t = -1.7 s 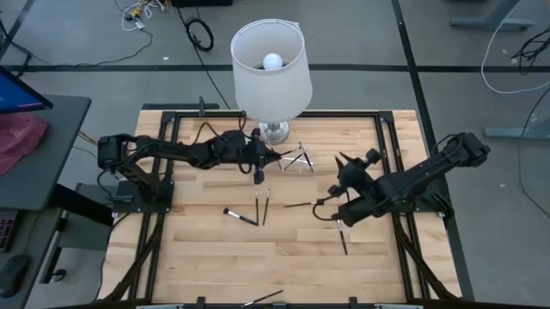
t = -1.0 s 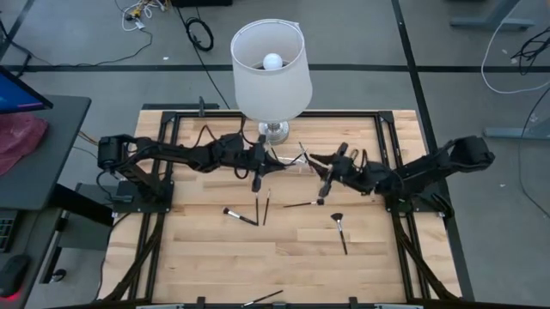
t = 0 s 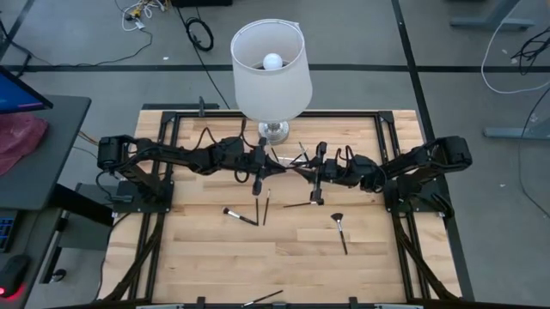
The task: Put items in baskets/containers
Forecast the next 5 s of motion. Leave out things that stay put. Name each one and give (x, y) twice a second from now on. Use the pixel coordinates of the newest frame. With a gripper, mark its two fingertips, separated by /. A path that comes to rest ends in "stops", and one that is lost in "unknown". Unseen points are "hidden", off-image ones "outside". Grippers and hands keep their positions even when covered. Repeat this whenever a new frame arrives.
slim black makeup brush: (293, 166) (293, 161) (303, 154) (315, 154) (314, 157) (308, 158) stops
robot's left gripper: (286, 169)/(286, 170) (284, 166)/(284, 169) (277, 158)/(279, 166) (274, 161)/(275, 169) (274, 178)/(273, 185) (256, 218)/(253, 224) (254, 242)/(250, 249) (242, 261)/(237, 269) (242, 261)/(238, 269) (248, 259)/(245, 268) (252, 255)/(249, 264)
robot's right gripper: (291, 168)/(292, 165) (292, 164)/(292, 163) (303, 151)/(303, 151) (316, 150)/(316, 149) (312, 155)/(314, 152) (302, 151)/(306, 143) (293, 178)/(293, 167) (276, 252)/(272, 244) (271, 281)/(266, 272) (273, 288)/(267, 278) (277, 295)/(270, 285)

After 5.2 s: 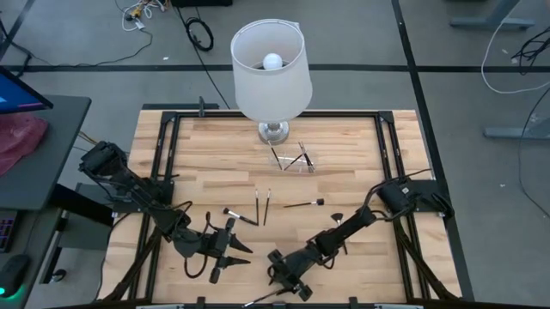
long thin makeup brush: (262, 299) (260, 293) (260, 257) (252, 245) (248, 244) (246, 243) (245, 242) (248, 246) (247, 242) (253, 203) (273, 152)
robot's left gripper: (252, 253)/(250, 262) (253, 251)/(251, 261) (253, 250)/(251, 260) (246, 233)/(248, 240) (240, 242)/(242, 249) (238, 243)/(240, 249) (237, 243)/(238, 245) (238, 245)/(238, 246) (248, 242)/(248, 243) (255, 171)/(255, 173) (259, 147)/(259, 148)
robot's right gripper: (277, 295)/(270, 285) (271, 282)/(267, 277) (263, 256)/(263, 256) (262, 240)/(262, 240) (262, 239)/(261, 239) (260, 238)/(260, 238) (259, 238)/(259, 238) (261, 238)/(260, 237) (285, 231)/(284, 225) (317, 212)/(317, 207) (317, 196)/(317, 192)

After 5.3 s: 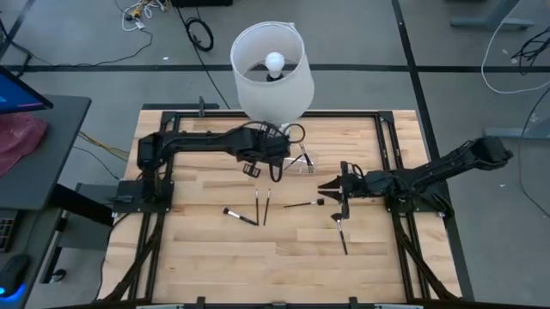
robot's left gripper: (264, 147)/(264, 148) (266, 145)/(265, 146) (257, 153)/(257, 154) (257, 156)/(257, 157) (263, 147)/(262, 147) (273, 157)/(269, 159) (268, 154)/(265, 159) (244, 189)/(245, 196) (264, 200)/(264, 206) (265, 194)/(264, 200) (260, 189)/(258, 195)
robot's right gripper: (318, 192)/(318, 188) (318, 194)/(318, 189) (318, 197)/(318, 192) (318, 197)/(317, 192) (318, 195)/(317, 191) (318, 196)/(317, 191) (318, 196)/(317, 191) (318, 193)/(317, 189) (318, 191)/(318, 187) (312, 196)/(311, 191) (293, 207)/(293, 202)

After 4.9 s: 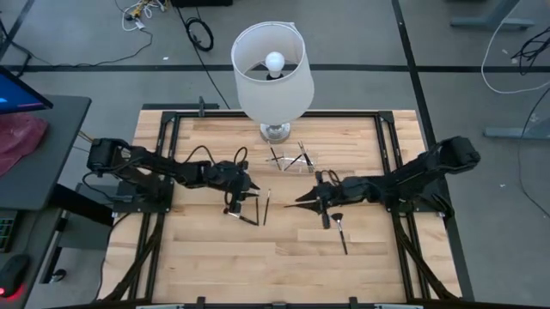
thin silver-tipped makeup brush: (257, 208) (257, 208) (257, 208) (257, 206) (261, 203) (262, 203) (262, 203) (263, 202) (272, 198) (288, 191) (294, 184)
robot's left gripper: (260, 189)/(259, 195) (259, 194)/(255, 203) (259, 197)/(255, 206) (255, 196)/(252, 203) (252, 203)/(251, 204) (254, 203)/(254, 203) (255, 202)/(254, 203) (255, 202)/(255, 203) (258, 200)/(257, 206) (260, 192)/(260, 200) (258, 181)/(259, 189)
robot's right gripper: (296, 206)/(296, 201) (283, 203)/(283, 198) (280, 190)/(280, 186) (278, 193)/(278, 189) (275, 194)/(275, 190) (271, 208)/(271, 199) (264, 208)/(266, 199) (268, 207)/(269, 202) (266, 202)/(266, 202) (273, 195)/(273, 194) (304, 174)/(304, 174)

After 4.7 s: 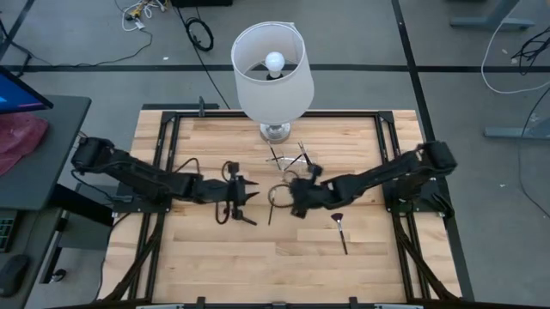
thin silver-tipped makeup brush: (295, 189) (294, 180) (293, 186) (290, 189) (287, 190) (286, 168) (289, 158) (290, 161) stops
robot's left gripper: (259, 184)/(259, 192) (266, 185)/(267, 194) (281, 182)/(281, 190) (283, 186)/(283, 191) (283, 188)/(283, 190) (282, 161)/(282, 162) (293, 152)/(293, 153) (294, 152)/(295, 156) (281, 161)/(282, 170) (246, 201)/(245, 206) (241, 204)/(240, 213)
robot's right gripper: (291, 185)/(291, 185) (294, 181)/(294, 181) (291, 187)/(291, 187) (285, 190)/(285, 190) (285, 193)/(285, 188) (311, 182)/(313, 176) (314, 177)/(316, 170) (314, 176)/(315, 169) (315, 179)/(317, 174) (298, 199)/(299, 193) (277, 206)/(278, 195)

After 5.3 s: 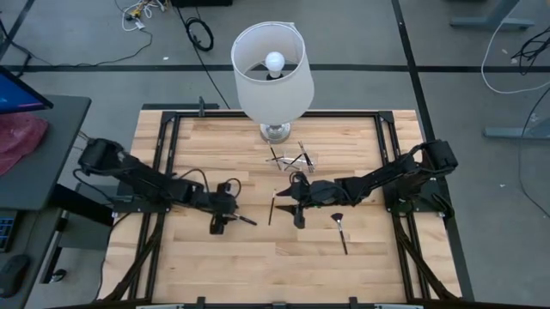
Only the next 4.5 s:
thick black and silver makeup brush: (241, 217) (256, 199) (272, 180) (288, 161) (291, 160) stops
robot's left gripper: (238, 208)/(236, 219) (237, 212)/(237, 214) (249, 182)/(248, 184) (277, 152)/(275, 154) (280, 149)/(278, 150) (287, 149)/(280, 151) (276, 148)/(274, 153) (250, 178)/(250, 184) (259, 185)/(259, 189) (256, 184)/(257, 187)
robot's right gripper: (275, 207)/(277, 195) (282, 210)/(283, 198) (308, 198)/(311, 187) (310, 195)/(312, 184) (309, 195)/(310, 184) (308, 195)/(310, 183) (310, 196)/(313, 186) (310, 197)/(313, 187) (312, 204)/(314, 197) (331, 230)/(335, 224)

